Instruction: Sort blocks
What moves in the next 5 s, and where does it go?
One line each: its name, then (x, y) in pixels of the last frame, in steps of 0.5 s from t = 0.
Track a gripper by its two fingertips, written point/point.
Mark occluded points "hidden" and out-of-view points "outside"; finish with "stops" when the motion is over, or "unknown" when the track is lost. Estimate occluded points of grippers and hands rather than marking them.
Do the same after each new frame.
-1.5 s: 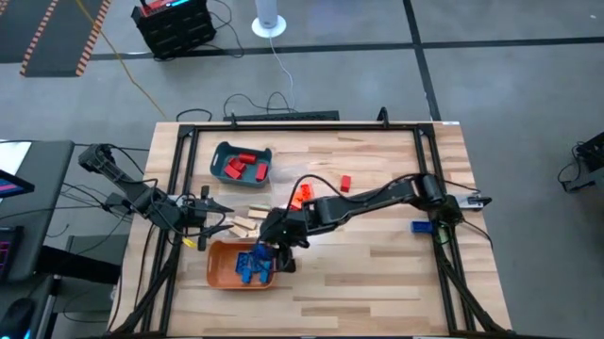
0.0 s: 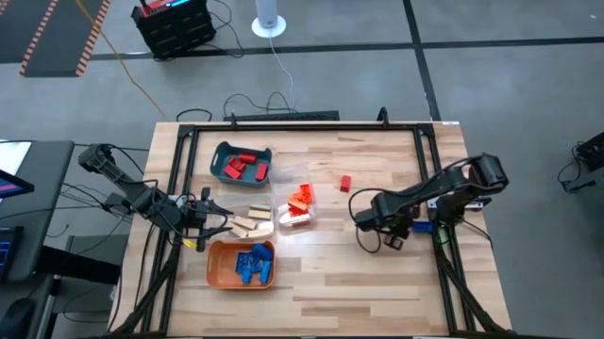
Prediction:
blue toy brick: (422, 227) (423, 228) (423, 229) (404, 225) (390, 223) (390, 223) hidden hidden hidden hidden hidden
robot's right gripper: (407, 230)/(412, 220) (422, 234)/(424, 224) (419, 233)/(420, 226) (408, 229)/(408, 227) (343, 235)/(343, 235) (379, 231)/(381, 220) (396, 233)/(393, 221) (391, 231)/(390, 227) (364, 229)/(363, 229) (282, 243)/(282, 243) (253, 270)/(253, 269)

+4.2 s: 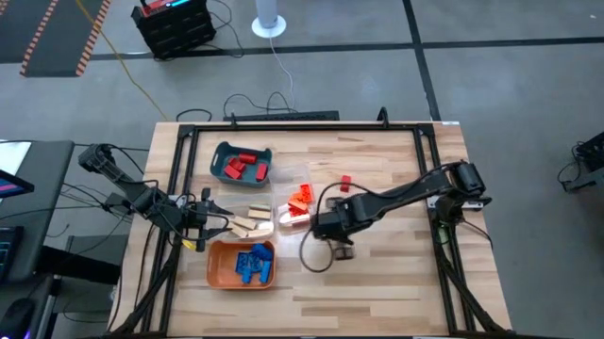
robot's right gripper: (336, 233)/(336, 233) (263, 259)/(263, 259) (254, 271)/(253, 266) (298, 218)/(300, 209) (320, 189)/(324, 182) (335, 186)/(341, 182) (336, 188)/(345, 184) (335, 190)/(345, 186) (342, 193)/(343, 192) (343, 198)/(346, 197) (335, 188)/(351, 182)

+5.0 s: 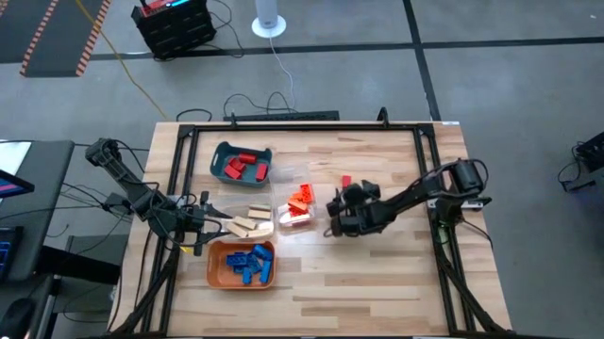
red toy brick: (346, 184) hidden (345, 184) (341, 191) (337, 198) (335, 202) stops
robot's left gripper: (233, 219)/(231, 233) (233, 219)/(231, 233) (232, 219)/(231, 232) (232, 218)/(231, 232) (232, 218)/(231, 232) (232, 218)/(231, 232) (237, 212)/(238, 226) (245, 206)/(248, 217) (252, 206)/(255, 217) (269, 205)/(270, 216) (279, 212)/(280, 214)
robot's right gripper: (335, 188)/(351, 182) (330, 180)/(345, 174) (330, 193)/(343, 188) (336, 190)/(336, 190) (332, 200)/(332, 200) (320, 217)/(324, 210) (287, 229)/(289, 219) (257, 221)/(259, 214) stops

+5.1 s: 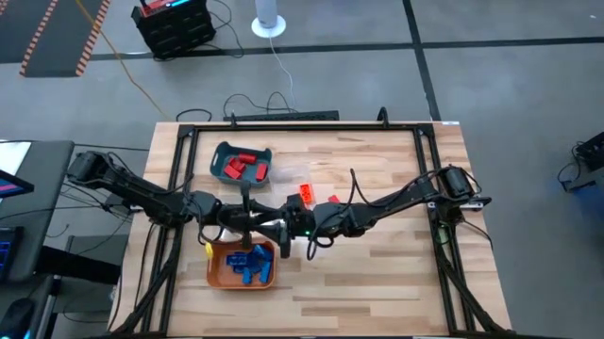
robot's left gripper: (280, 213)/(280, 215) (278, 221)/(278, 225) (274, 234)/(273, 235) (274, 212)/(274, 219) (277, 199)/(279, 210) (279, 214)/(279, 214) (280, 216)/(280, 217) (277, 203)/(278, 215) (271, 203)/(273, 215) (257, 228)/(256, 240) (254, 231)/(252, 243)
robot's right gripper: (253, 225)/(256, 215) (258, 237)/(260, 223) (262, 233)/(263, 221) (263, 228)/(265, 218) (257, 225)/(259, 217) (257, 221)/(259, 213) (259, 220)/(263, 213) (262, 213)/(266, 206) (274, 208)/(278, 200) (330, 205)/(336, 199) (330, 213)/(338, 203)

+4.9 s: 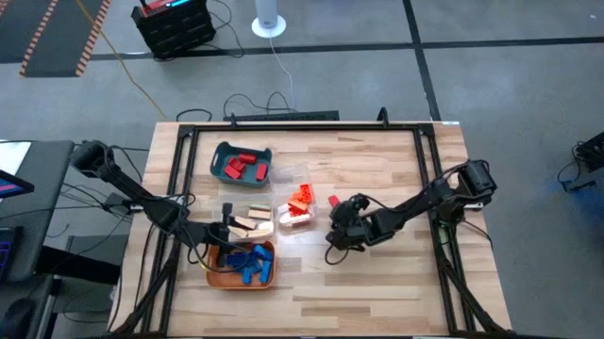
robot's left gripper: (254, 231)/(252, 243) (253, 231)/(252, 242) (253, 230)/(251, 242) (253, 230)/(251, 241) (253, 230)/(251, 241) (253, 230)/(251, 241) (253, 230)/(251, 241) (253, 230)/(251, 241) (254, 229)/(253, 240) (283, 219)/(280, 228) (324, 212)/(320, 222)
robot's right gripper: (329, 212)/(335, 204) (325, 210)/(337, 196) (326, 211)/(332, 204) (330, 210)/(330, 209) (327, 207)/(328, 207) (335, 220)/(344, 209) (333, 213)/(338, 205) (331, 216)/(331, 216) (329, 213)/(329, 213) (354, 218)/(357, 216) (363, 198)/(366, 194)

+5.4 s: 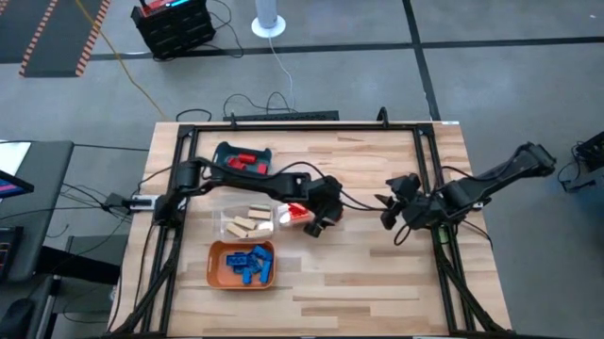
red toy brick: hidden (332, 212) hidden hidden hidden (327, 207) hidden (324, 200) (328, 172) (347, 158) (360, 151)
clear tub with orange bricks: (293, 198) (293, 196) (292, 193) (292, 193) (292, 191) (292, 188) stops
robot's left gripper: (339, 213)/(333, 226) (345, 206)/(337, 220) (339, 212)/(334, 220) (338, 217)/(337, 219) (340, 207)/(332, 212) (332, 210)/(322, 215) (329, 209)/(320, 213) (326, 213)/(317, 215) (325, 213)/(319, 214) (333, 219)/(332, 219) (318, 214)/(318, 214)
robot's right gripper: (374, 194)/(377, 190) (378, 195)/(381, 192) (379, 194)/(381, 190) (379, 194)/(381, 190) (378, 195)/(380, 191) (376, 195)/(378, 191) (375, 195)/(377, 191) (373, 203)/(375, 198) (373, 203)/(375, 198) (374, 201)/(376, 196) (381, 180)/(384, 176)

